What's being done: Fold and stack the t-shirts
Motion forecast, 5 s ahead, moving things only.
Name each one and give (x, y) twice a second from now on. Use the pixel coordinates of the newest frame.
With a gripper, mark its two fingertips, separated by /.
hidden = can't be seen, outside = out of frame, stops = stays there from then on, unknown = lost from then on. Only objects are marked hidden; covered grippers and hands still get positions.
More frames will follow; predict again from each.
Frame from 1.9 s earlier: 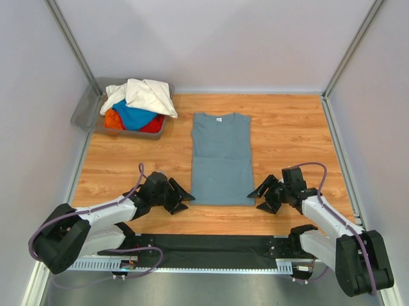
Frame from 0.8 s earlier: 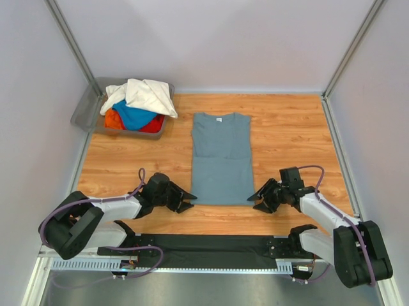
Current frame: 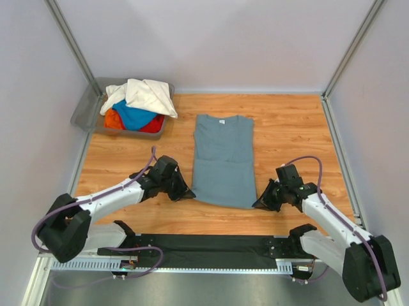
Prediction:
grey-blue t-shirt: (224, 162) (219, 176) (217, 179) (216, 171) (218, 164) (215, 153) (214, 152) (214, 152) (214, 152) (214, 152) (211, 147)
robot's left gripper: (194, 196)/(194, 196) (184, 226)/(184, 226) (181, 227)/(181, 227) (187, 160)/(187, 160) (188, 146)/(188, 146) (176, 130)/(185, 129) (175, 136)/(187, 135) (193, 161)/(195, 160) (189, 166)/(193, 165) (199, 129)/(203, 129) (190, 133)/(194, 132)
robot's right gripper: (254, 206)/(254, 207) (256, 227)/(256, 227) (257, 226)/(257, 226) (246, 162)/(246, 162) (247, 142)/(247, 142) (243, 115)/(252, 120) (240, 133)/(251, 139) (237, 151)/(237, 151) (237, 161)/(237, 162) (228, 131)/(229, 133) (225, 120)/(227, 125)

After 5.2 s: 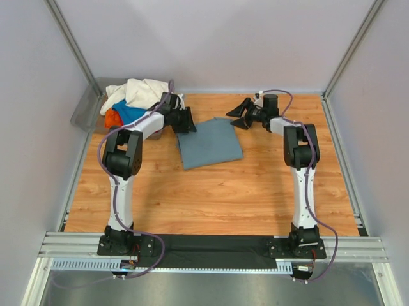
grey-blue t-shirt: (209, 143) (209, 143) (209, 143) (229, 139) (252, 132) (280, 120) (297, 113) (301, 112) stops
robot's left gripper: (189, 131)/(196, 130) (183, 131)/(192, 131) (167, 153)/(177, 153) (159, 159)/(170, 158) (166, 175)/(176, 176) (172, 182)/(182, 184) (172, 178)/(182, 179) (176, 174)/(185, 175) (175, 188)/(183, 185) (179, 190)/(180, 185) (181, 198)/(181, 193)
robot's right gripper: (228, 115)/(232, 123) (229, 109)/(237, 113) (222, 124)/(229, 126) (236, 131)/(237, 131) (289, 117)/(290, 117) (312, 101)/(313, 101) (321, 97)/(321, 97) (313, 94)/(334, 92) (238, 137)/(260, 137) (245, 193)/(258, 200) (248, 191)/(255, 201)

